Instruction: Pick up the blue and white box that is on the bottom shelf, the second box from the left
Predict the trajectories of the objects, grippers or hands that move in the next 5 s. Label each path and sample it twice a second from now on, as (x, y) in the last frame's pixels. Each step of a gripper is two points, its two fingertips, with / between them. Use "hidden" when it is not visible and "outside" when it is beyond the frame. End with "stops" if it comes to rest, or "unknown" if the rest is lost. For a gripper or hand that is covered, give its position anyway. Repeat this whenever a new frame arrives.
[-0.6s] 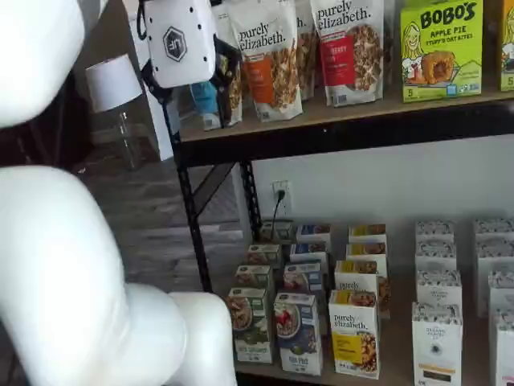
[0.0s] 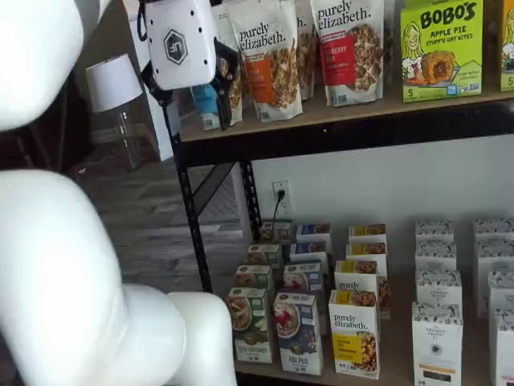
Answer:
gripper: (176, 127)/(223, 122) (187, 139)/(232, 135) (201, 168)/(243, 167) (213, 200)/(253, 200) (221, 222)/(258, 222) (226, 238)/(262, 237) (229, 252)/(264, 252) (229, 255)/(263, 256) (233, 259)/(266, 260) (243, 268)/(276, 270) (250, 275)/(282, 277)

